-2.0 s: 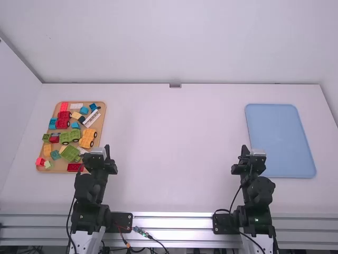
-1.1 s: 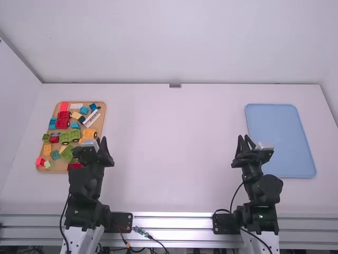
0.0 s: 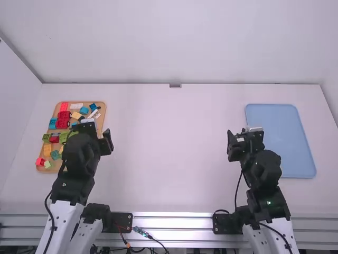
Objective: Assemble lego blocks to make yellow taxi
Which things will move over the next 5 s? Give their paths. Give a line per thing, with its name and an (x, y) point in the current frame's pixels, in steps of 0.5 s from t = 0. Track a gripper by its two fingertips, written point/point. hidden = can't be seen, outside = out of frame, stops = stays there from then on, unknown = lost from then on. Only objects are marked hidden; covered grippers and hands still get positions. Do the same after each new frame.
robot's left gripper: (92, 132)/(108, 130) (91, 122)/(114, 119) (93, 122)/(117, 120) (89, 123)/(114, 120) (72, 128)/(96, 121) (75, 117)/(98, 118) (71, 125)/(93, 127) (78, 136)/(98, 137) (79, 140)/(96, 142) (76, 141)/(93, 142) (77, 138)/(94, 140)
robot's right gripper: (229, 131)/(242, 129) (227, 112)/(248, 110) (220, 98)/(247, 95) (212, 110)/(235, 108) (212, 111)/(234, 110) (212, 104)/(233, 102) (214, 103)/(235, 101) (210, 104)/(230, 101) stops

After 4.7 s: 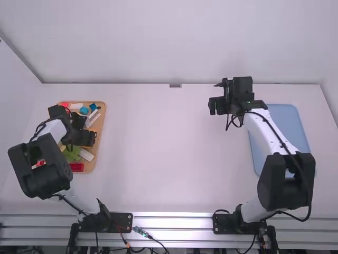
yellow wheeled car base: (88, 138) (88, 138) (88, 138) (88, 138) (88, 138) (88, 138) (97, 137) (118, 137) (138, 136) (154, 139) (160, 147)
robot's left gripper: (77, 139)/(94, 141) (77, 137)/(94, 140) (78, 138)/(95, 140) (78, 137)/(95, 140) (79, 141)/(95, 143) (82, 142)/(93, 143) (82, 142)/(92, 143) (81, 129)/(92, 130) (129, 125)/(135, 133) (150, 138)/(153, 149) (160, 141)/(161, 152)
robot's right gripper: (209, 104)/(229, 101) (208, 104)/(229, 101) (208, 105)/(229, 101) (208, 105)/(229, 102) (208, 106)/(229, 102) (208, 106)/(229, 102) (208, 106)/(229, 102) (208, 103)/(229, 99) (214, 107)/(235, 104) (218, 110)/(239, 107) (210, 113)/(232, 107)

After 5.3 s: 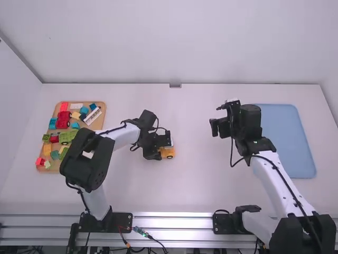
robot's left gripper: (160, 147)/(161, 157) (164, 147)/(165, 158) (164, 151)/(165, 162) (161, 142)/(163, 161) (120, 109)/(135, 124) (66, 118)/(90, 117) (61, 116)/(85, 112) (54, 115)/(75, 105) (64, 114)/(79, 100) (67, 118)/(81, 103) (69, 117)/(81, 102)
robot's right gripper: (210, 120)/(232, 114) (211, 119)/(233, 113) (211, 119)/(233, 113) (211, 118)/(233, 112) (211, 116)/(233, 110) (206, 114)/(228, 106) (212, 112)/(235, 105) stops

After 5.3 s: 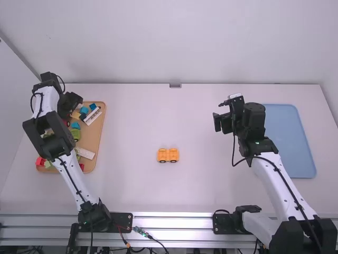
pale yellow brick: (76, 115) (76, 115) (76, 115) (76, 116) (76, 117) (75, 118) (74, 119) (74, 119) (75, 121) stops
robot's left gripper: (71, 117)/(80, 104) (70, 121)/(80, 108) (69, 122)/(77, 110) (70, 120)/(76, 111) (71, 121)/(76, 114) (70, 123)/(76, 115) (70, 123)/(76, 117) (69, 126)/(78, 115) (71, 126)/(76, 118) (71, 124)/(74, 120) (68, 126)/(75, 118)

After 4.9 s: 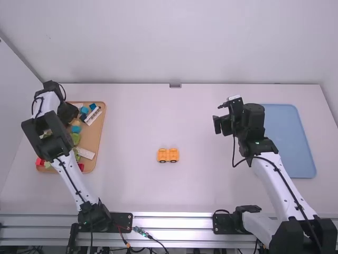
pale yellow brick: (75, 122) (75, 122) (70, 114) (88, 98) (118, 89) (132, 103) (134, 126) (136, 147) (141, 154) stops
robot's left gripper: (68, 126)/(74, 118) (70, 123)/(72, 121) (67, 117)/(69, 115) (77, 95)/(81, 93) (119, 80)/(123, 81) (128, 98)/(132, 98) (134, 114)/(138, 116) (138, 143)/(139, 147) (144, 150)/(145, 154) (144, 149)/(144, 161) (141, 136)/(145, 155)
robot's right gripper: (214, 117)/(236, 109) (214, 116)/(236, 109) (214, 115)/(236, 108) (214, 113)/(237, 105) (214, 111)/(237, 104) (214, 111)/(237, 104) (212, 111)/(235, 104) (204, 116)/(226, 108) (203, 119)/(224, 110) (203, 121)/(224, 110) (201, 122)/(222, 110)

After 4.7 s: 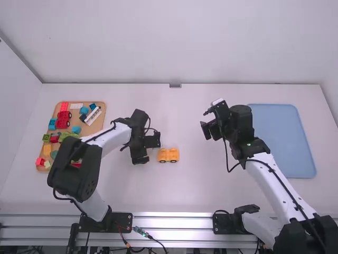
robot's left gripper: (142, 144)/(144, 163) (141, 124)/(148, 144) (147, 114)/(154, 133) (146, 125)/(150, 147) (145, 144)/(146, 165) (148, 141)/(147, 162) (146, 144)/(146, 165) (144, 148)/(144, 169) (145, 147)/(145, 167) (145, 145)/(144, 162) (143, 147)/(144, 160)
robot's right gripper: (201, 122)/(222, 111) (204, 122)/(224, 110) (195, 125)/(210, 107) (182, 144)/(187, 124) (175, 155)/(176, 134) (174, 163)/(175, 142) (173, 165)/(174, 145) (170, 165)/(170, 147) (170, 162)/(170, 150) stops

